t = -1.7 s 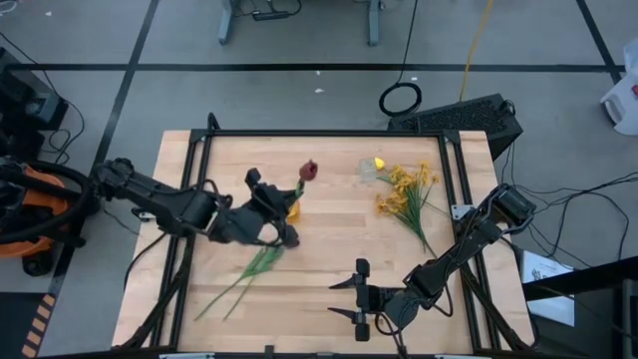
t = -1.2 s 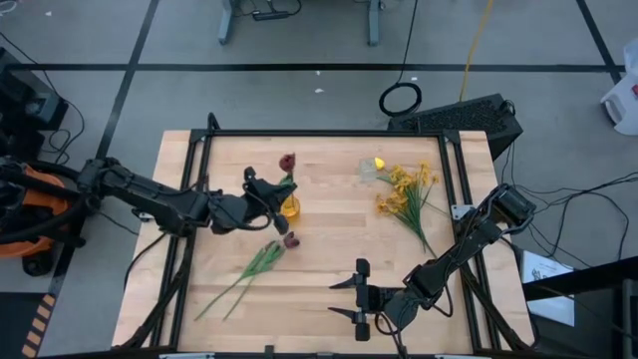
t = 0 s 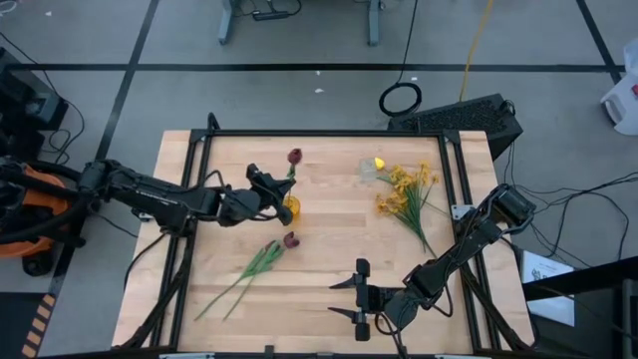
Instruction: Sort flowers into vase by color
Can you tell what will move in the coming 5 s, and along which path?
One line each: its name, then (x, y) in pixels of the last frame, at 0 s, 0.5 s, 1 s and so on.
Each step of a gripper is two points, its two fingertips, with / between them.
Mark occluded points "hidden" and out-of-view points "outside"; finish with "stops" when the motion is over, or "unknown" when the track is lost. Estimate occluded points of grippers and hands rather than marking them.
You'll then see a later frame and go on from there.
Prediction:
dark red tulip: (292, 174) (297, 177) (302, 180) (306, 183) stops
robot's left gripper: (295, 180)/(295, 180) (298, 185)/(298, 185) (297, 187)/(299, 191) (295, 193)/(300, 200) (287, 215)/(293, 226) (267, 258)/(271, 268) (255, 278)/(261, 287) (251, 277)/(258, 285) (252, 275)/(260, 283) (257, 276)/(258, 278) (258, 277)/(261, 281)

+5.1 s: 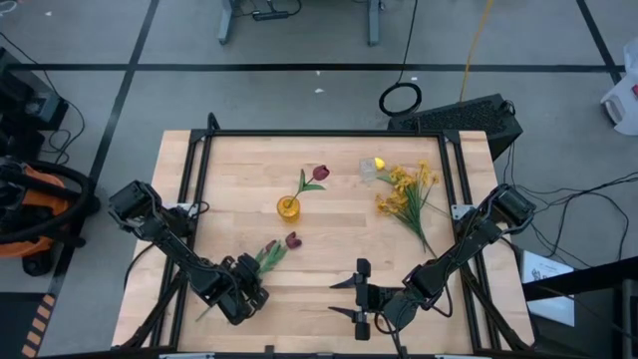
dark red tulip: (265, 266) (279, 260) (293, 253) (311, 252) (325, 262) (325, 277) (312, 282) (300, 287) (299, 295) (298, 290) (289, 271)
robot's left gripper: (258, 277)/(262, 281) (262, 277)/(262, 278) (280, 270)/(280, 270) (301, 262)/(301, 262) (320, 274)/(320, 275) (320, 279)/(320, 280) (313, 283)/(315, 290) (308, 287)/(309, 296) (308, 288)/(308, 295) (308, 292)/(308, 292) (305, 281)/(305, 282)
robot's right gripper: (329, 306)/(330, 288) (329, 306)/(330, 288) (323, 311)/(325, 292) (307, 313)/(305, 295) (302, 303)/(301, 287) (301, 295)/(301, 294) (302, 296)/(302, 296) (307, 296)/(307, 296) (308, 295)/(308, 295) (308, 296)/(308, 295) (308, 302)/(309, 290)

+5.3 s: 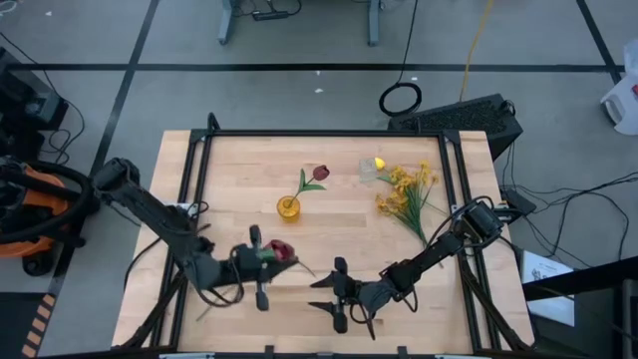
dark red tulip: (280, 255) (268, 227) (252, 196) (256, 175) (257, 165) (255, 161) (254, 162) (259, 167) (261, 176) (262, 185) (260, 183)
robot's left gripper: (299, 261)/(299, 261) (285, 237)/(285, 237) (270, 205)/(270, 206) (268, 185)/(268, 185) (267, 176)/(267, 176) (267, 173)/(267, 173) (266, 176)/(266, 177) (270, 181)/(271, 182) (275, 186)/(275, 187) (275, 193)/(280, 198) (274, 212)/(279, 220)

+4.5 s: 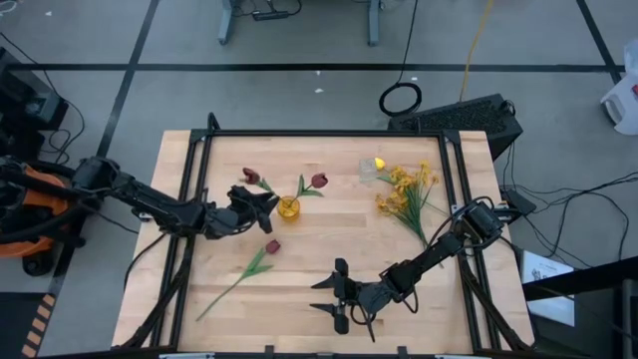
dark red tulip: (246, 274) (246, 274) (246, 274) (246, 274) (246, 274) (246, 274) (246, 274) (248, 274) (255, 271) (271, 257) (271, 233)
robot's left gripper: (275, 193)/(280, 198) (274, 212)/(279, 220) (265, 245)/(268, 254) (255, 270)/(259, 281) (245, 272)/(250, 282) (236, 277)/(241, 287) (237, 275)/(243, 285) (242, 278)/(243, 280) (248, 275)/(248, 275) (270, 266)/(270, 266) (271, 237)/(271, 237)

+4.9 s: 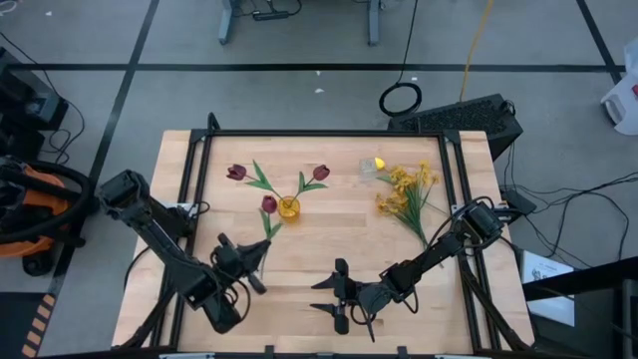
dark red tulip: (267, 230) (288, 241) (309, 252) (321, 261) (314, 273) (301, 281) (294, 280) (294, 277) (294, 272) (280, 223) (280, 186)
robot's left gripper: (270, 241)/(270, 241) (283, 241)/(283, 241) (314, 258)/(314, 259) (321, 267)/(321, 268) (316, 274)/(317, 276) (306, 280)/(308, 292) (306, 277)/(308, 288) (307, 281)/(308, 285) (308, 279)/(308, 279) (287, 227)/(287, 227) (285, 187)/(286, 187)
robot's right gripper: (310, 304)/(311, 288) (304, 294)/(306, 277) (297, 285)/(296, 268) (298, 287)/(297, 278) (298, 286)/(297, 286) (302, 287)/(302, 287) (304, 286)/(304, 286) (304, 286)/(304, 286) (304, 284)/(305, 278) (309, 277)/(313, 263) (311, 280)/(314, 265)

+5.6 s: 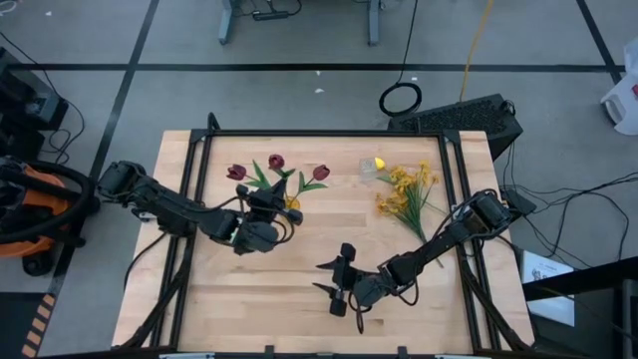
dark red tulip: (282, 176) (283, 171) (286, 168) (292, 168) (302, 172) (305, 172) (303, 170) stops
robot's left gripper: (286, 178)/(286, 178) (287, 176)/(288, 176) (289, 175)/(289, 175) (293, 177)/(294, 177) (294, 180)/(297, 182) (285, 186)/(293, 191) (284, 203)/(291, 210) (274, 227)/(279, 235) (268, 244)/(273, 253) (281, 255)/(286, 263) (284, 258)/(288, 266)
robot's right gripper: (313, 282)/(316, 267) (313, 282)/(316, 267) (313, 282)/(316, 267) (313, 282)/(316, 267) (313, 283)/(317, 268) (314, 285)/(317, 269) (315, 285)/(318, 269) (320, 292)/(322, 276) (345, 270)/(349, 255) (390, 241)/(399, 230) (413, 223)/(423, 216)

